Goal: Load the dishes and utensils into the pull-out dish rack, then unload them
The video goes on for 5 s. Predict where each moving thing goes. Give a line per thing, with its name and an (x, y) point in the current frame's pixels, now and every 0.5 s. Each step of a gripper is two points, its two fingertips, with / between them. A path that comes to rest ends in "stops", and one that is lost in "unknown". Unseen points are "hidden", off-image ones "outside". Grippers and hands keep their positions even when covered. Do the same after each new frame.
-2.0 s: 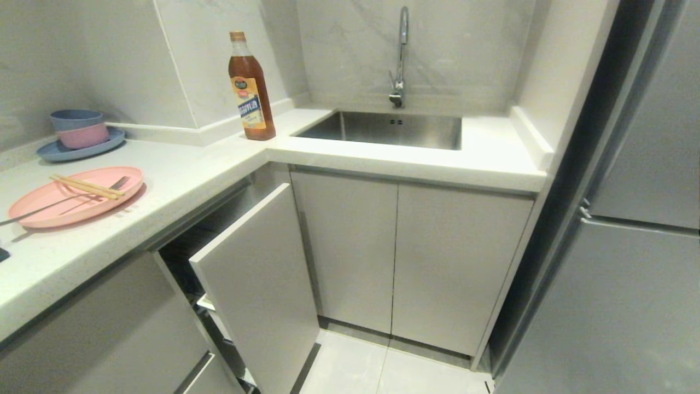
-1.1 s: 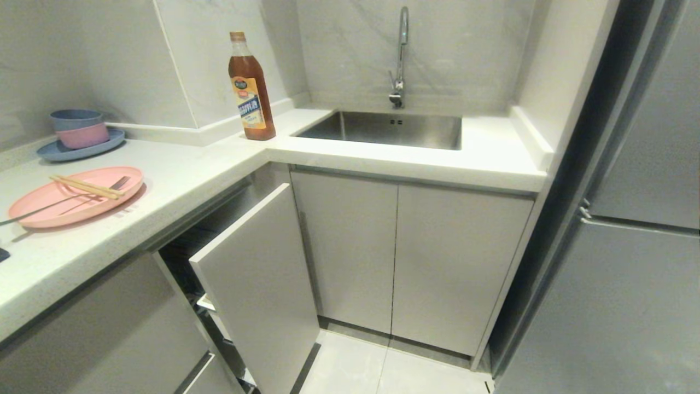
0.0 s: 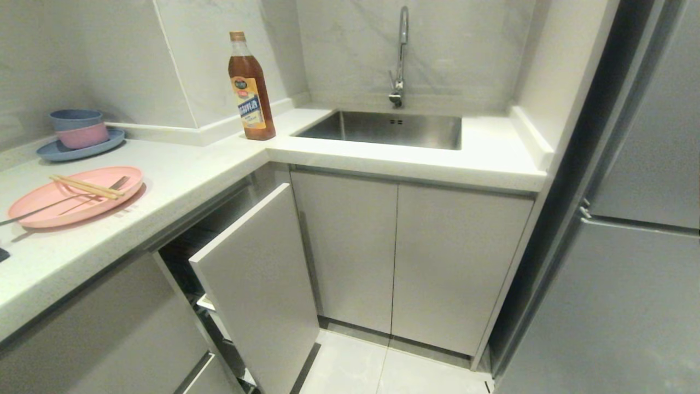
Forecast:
pull-out dish rack drawer: (241, 291) (241, 291) (241, 291) (241, 291) (241, 291) (252, 296) (265, 301) (278, 306) (291, 310) (304, 314) (310, 316)
robot's left gripper: outside (150, 196)/(152, 196) (198, 210)/(199, 210) (216, 223)/(217, 223) (223, 231)/(224, 231) (234, 235)/(235, 235) (262, 240)/(263, 240) (294, 253)/(294, 253) (326, 261)/(326, 261) (341, 264)/(342, 264) (310, 246)/(311, 246)

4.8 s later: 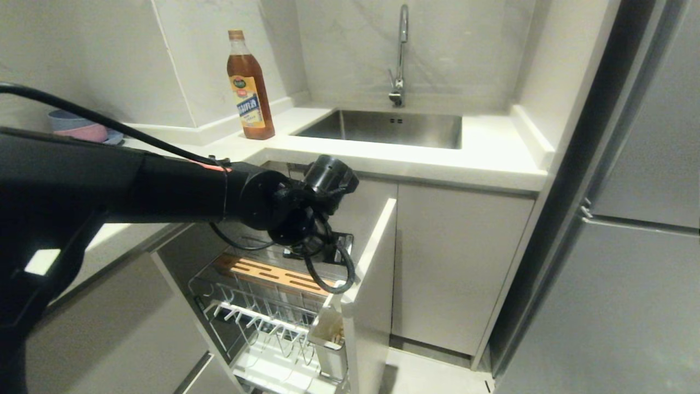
robot's left gripper: (327, 256)/(328, 257) (272, 222)/(272, 222) (154, 180)/(156, 180) outside outside (1, 145)/(3, 144) (51, 169)/(58, 164) (48, 192)/(89, 164) (51, 207)/(107, 174) (48, 214)/(111, 180) (60, 215)/(123, 182)

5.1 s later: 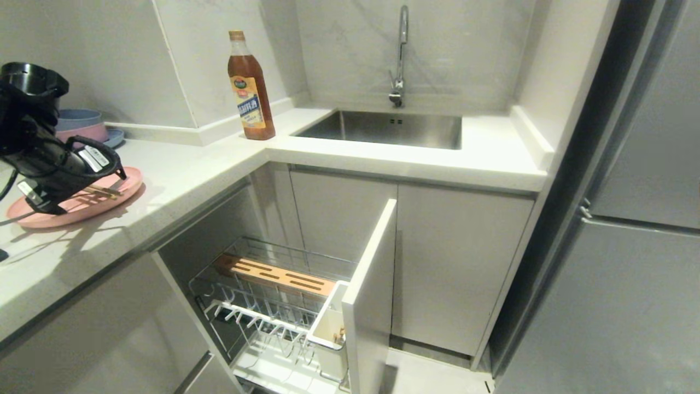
wooden chopstick: (84, 187) (85, 188) (83, 186) (68, 171) (44, 146) (126, 176) (173, 307) (235, 339) (282, 335) (299, 325) (304, 321)
robot's left gripper: (63, 215)/(125, 183) (73, 213)/(118, 189) (93, 202)/(99, 199) (78, 189)/(82, 187) (45, 154)/(49, 151) (145, 187)/(149, 184) (193, 327)/(198, 325) (239, 359)/(244, 358) (280, 352)/(284, 351) (295, 342)/(298, 340) (303, 336)/(306, 335)

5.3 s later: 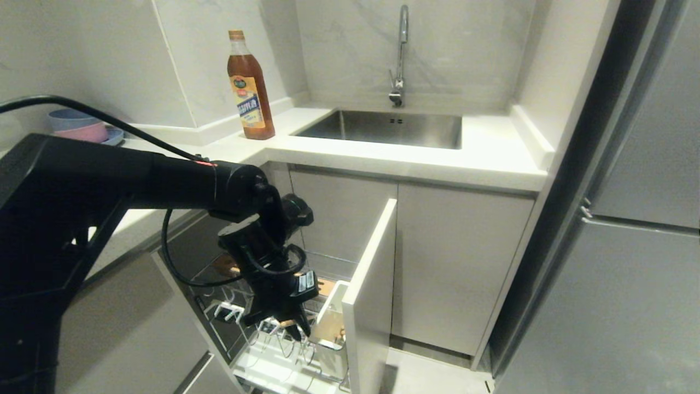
wooden chopstick: (305, 320) (302, 325) (310, 331) (315, 330) (318, 329) (321, 329) (320, 331) (322, 333) (325, 336) stops
robot's left gripper: (300, 336)/(304, 335) (294, 338)/(298, 336) (307, 348)/(310, 346) (314, 340)/(317, 338) (317, 336)/(320, 334) (317, 337)/(321, 336) (313, 339)/(316, 337) (304, 340)/(327, 330) (293, 326)/(328, 311) (281, 296)/(282, 295) (168, 246)/(169, 245)

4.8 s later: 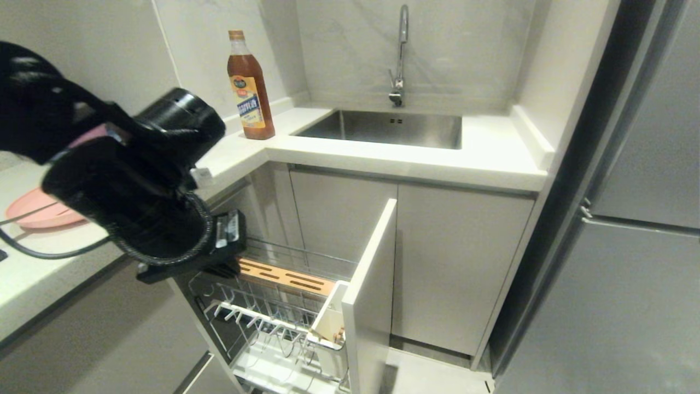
robot's left gripper: (231, 274)/(232, 273) (41, 212)/(43, 211) outside outside/(18, 169) (9, 196)/(80, 170) (28, 209)/(105, 183) (34, 212)/(112, 186) (38, 216)/(116, 191) (35, 219)/(115, 195) (34, 220)/(115, 197) (50, 215)/(100, 201)

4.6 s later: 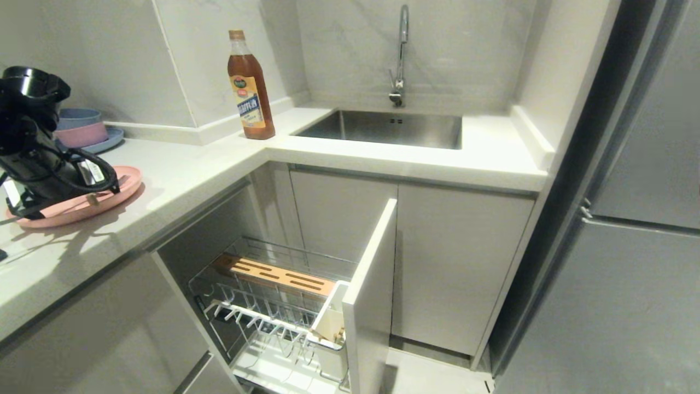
wooden chopstick: (86, 186) (79, 188) (71, 189) (49, 158) (113, 176) (207, 234) (224, 313) (267, 318) (294, 319) (313, 325) (320, 329)
robot's left gripper: (34, 220)/(115, 197) (55, 213)/(97, 202) (70, 205)/(74, 204) (38, 168)/(42, 167) (129, 131)/(132, 128) (209, 259)/(212, 257) (217, 334)/(221, 333) (259, 333)/(263, 332) (287, 330)/(290, 329) (303, 332)/(306, 332) (312, 334)/(315, 333)

